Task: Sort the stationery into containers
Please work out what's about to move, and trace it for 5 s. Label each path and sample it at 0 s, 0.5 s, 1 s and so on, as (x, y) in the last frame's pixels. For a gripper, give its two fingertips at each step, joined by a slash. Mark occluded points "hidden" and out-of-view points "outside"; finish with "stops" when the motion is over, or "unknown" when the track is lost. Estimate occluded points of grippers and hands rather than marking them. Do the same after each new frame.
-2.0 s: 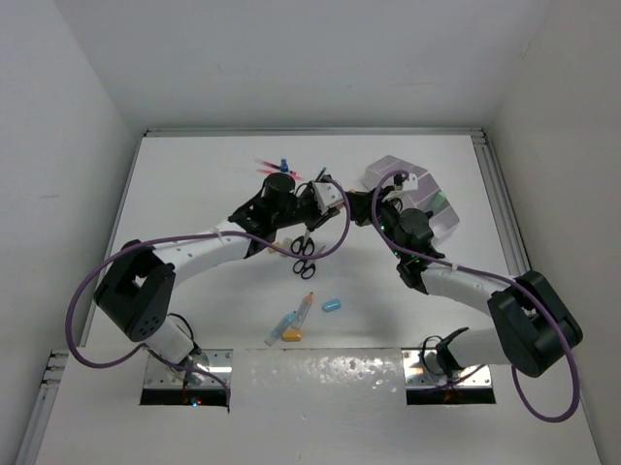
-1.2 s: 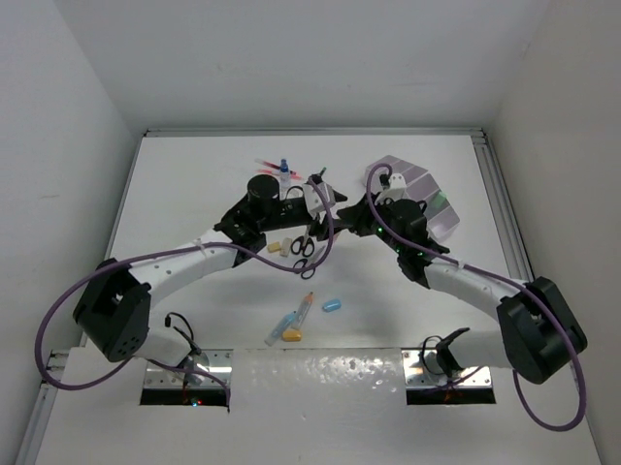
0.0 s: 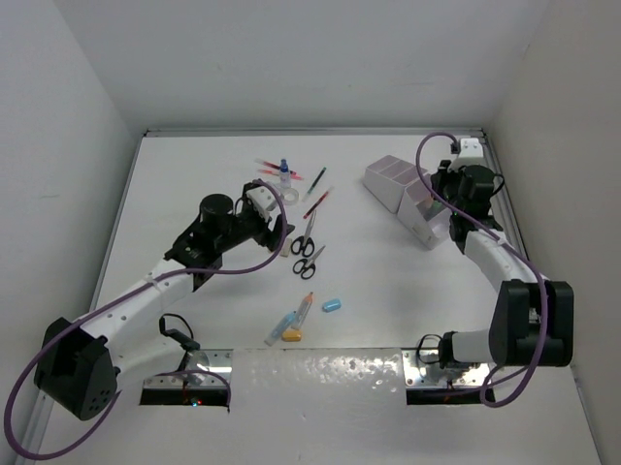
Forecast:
blue highlighter body: (280, 328) (280, 328) (280, 328) (280, 328) (280, 328) (280, 328) (280, 328) hidden hidden (280, 279) (268, 245)
robot's left gripper: (275, 206)/(294, 226) (273, 206)/(292, 227) (276, 238)/(290, 253) (282, 265)/(294, 277) (287, 292)/(300, 304) (284, 298)/(297, 307) (272, 318)/(284, 326) (268, 333)/(277, 338) (271, 331)/(278, 335) (274, 280)/(282, 283) (264, 245)/(272, 248)
robot's right gripper: (433, 176)/(439, 176) (424, 190)/(441, 189) (404, 181)/(428, 180) (362, 249)/(383, 252) (367, 270)/(387, 276) (359, 288)/(381, 293) (366, 285)/(388, 292) (367, 288)/(388, 294) (355, 290)/(375, 294) (347, 276)/(367, 286) (335, 252)/(355, 264)

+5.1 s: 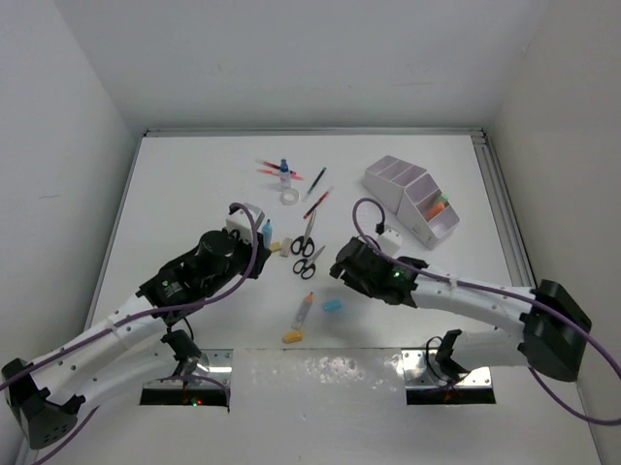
blue highlighter cap: (331, 305) (330, 305) (327, 305) (324, 305) (322, 306) (321, 305) (321, 300) (324, 293) (334, 297) (336, 296) (336, 291)
robot's right gripper: (334, 267)/(354, 279) (327, 283)/(346, 296) (321, 290)/(336, 303) (322, 296)/(339, 310) (320, 295)/(336, 310) (323, 297)/(333, 307) (327, 292)/(333, 297) (323, 286)/(340, 286) (326, 291)/(341, 290) (330, 295)/(336, 295) (331, 289)/(340, 289)

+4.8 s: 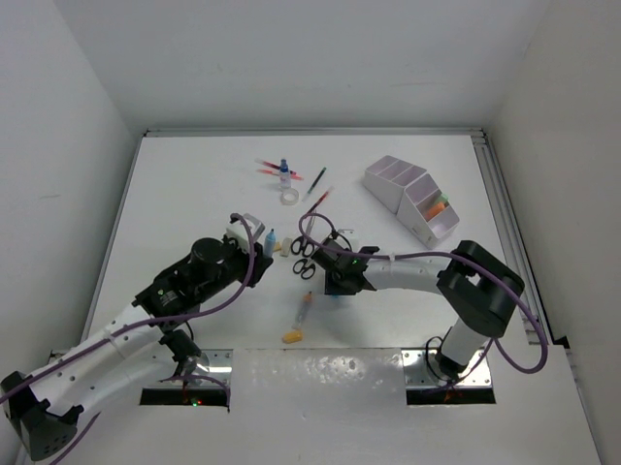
blue highlighter body: (268, 246) (270, 247) (272, 248) (275, 249) (284, 247) (306, 244) (317, 238) (316, 236) (316, 234) stops
blue highlighter cap: (336, 292) (336, 290) (336, 287) hidden hidden (339, 183) (332, 190) (329, 200) (327, 206) (324, 209) (322, 211)
robot's left gripper: (264, 253)/(271, 258) (265, 254)/(272, 258) (266, 254)/(273, 259) (271, 256)/(277, 261) (277, 257)/(284, 263) (302, 246)/(308, 253) (311, 243)/(317, 250) (310, 245)/(316, 250) (312, 243)/(318, 248) stops
robot's right gripper: (331, 290)/(339, 290) (331, 288)/(340, 288) (334, 286)/(336, 286) (339, 261)/(343, 262) (351, 243)/(355, 243) (341, 183)/(345, 184) (330, 194)/(334, 195) (326, 201)/(329, 202) (325, 208)/(329, 208) (322, 210)/(326, 210) (320, 213)/(324, 213)

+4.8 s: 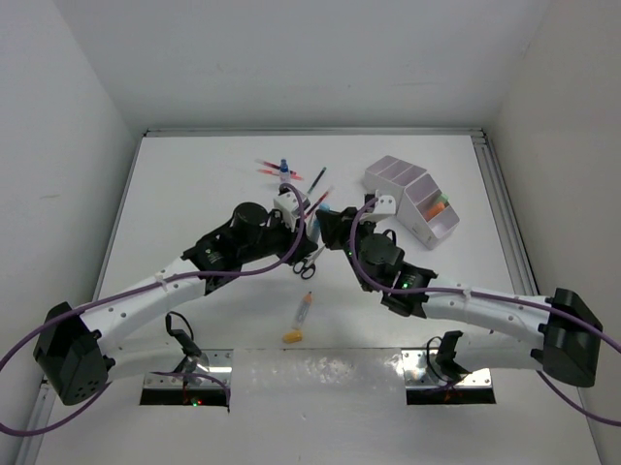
blue highlighter body: (313, 231) (311, 232) (309, 234) (305, 240) (315, 242) (326, 242) hidden hidden hidden (425, 217) (425, 217)
blue highlighter cap: (323, 210) (320, 213) (317, 216) (313, 222) (322, 222) (333, 222) hidden hidden hidden (427, 208) (427, 208)
robot's left gripper: (310, 239)/(316, 244) (307, 235)/(313, 240) (304, 237)/(310, 242) (297, 242)/(302, 247) (301, 237)/(310, 248) (295, 197)/(319, 226) (278, 214)/(304, 238) (274, 226)/(300, 246) (286, 256)/(294, 262) (289, 299)/(304, 314) (297, 301)/(307, 311)
robot's right gripper: (321, 211)/(325, 211) (317, 213)/(320, 213) (313, 220)/(317, 220) (308, 227)/(311, 228) (312, 226)/(316, 226) (386, 197)/(390, 198) (446, 185)/(450, 186) (438, 188)/(445, 191) (428, 173)/(451, 181) (384, 242)/(404, 247) (390, 255)/(411, 260)

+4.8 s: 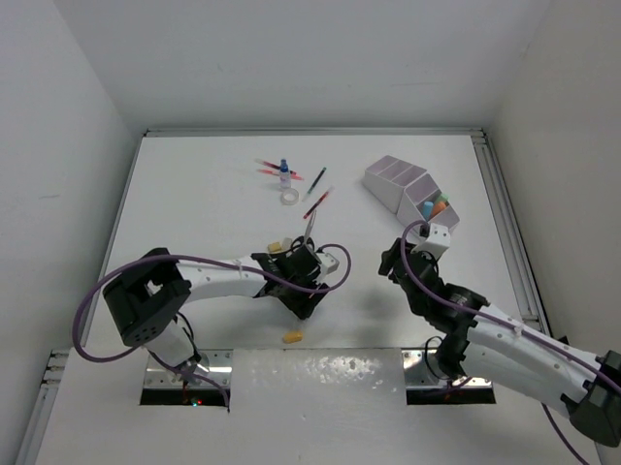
orange-tipped highlighter body: (303, 311) hidden hidden hidden hidden hidden (227, 191) (228, 193) (230, 195) stops
robot's left gripper: (294, 300)/(309, 315) (297, 305)/(305, 312) (297, 307)/(300, 310) (290, 269)/(296, 274) (217, 184)/(226, 187) (214, 192)/(223, 195) (221, 198)/(230, 201) (222, 198)/(230, 201) (223, 200)/(232, 203) (228, 202)/(236, 205) (229, 203)/(237, 206)
robot's right gripper: (385, 253)/(406, 258) (399, 255)/(420, 261) (403, 255)/(423, 261) (376, 264)/(393, 272) (306, 306)/(322, 320) (281, 327)/(298, 339) (282, 320)/(298, 332) (296, 307)/(310, 319) (275, 298)/(294, 307) (282, 317)/(300, 323) (292, 326)/(301, 330)

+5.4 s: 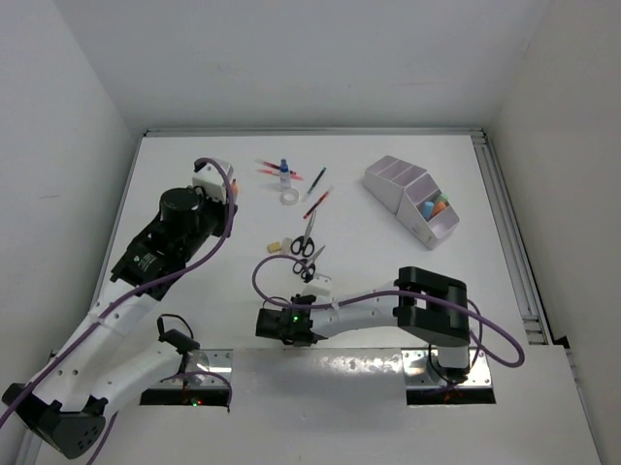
orange-tipped highlighter body: (233, 198) (259, 202) (300, 185) (309, 191) (306, 197) (304, 199) (303, 199) (301, 203) (300, 212) stops
yellow-orange highlighter cap: hidden hidden (315, 146) (311, 147) (303, 160) (299, 169) (297, 173) (299, 180) (300, 192) (297, 200) (295, 200)
robot's left gripper: (226, 202)/(234, 205) (255, 203)/(262, 208) (299, 182)/(302, 189) (312, 185)/(314, 193) (306, 195)/(308, 203) (306, 195)/(308, 203) (304, 193)/(306, 201) (300, 199)/(302, 206) (300, 209)/(301, 217) (300, 216)/(300, 224) (301, 214)/(301, 222)
robot's right gripper: (296, 326)/(302, 329) (307, 248)/(313, 247) (314, 143)/(320, 137) (308, 145)/(312, 138) (304, 157)/(306, 149) (297, 165)/(298, 157) (295, 169)/(296, 163) (299, 180)/(300, 174) (298, 194)/(297, 187) (296, 205)/(295, 197) (293, 205)/(294, 193)

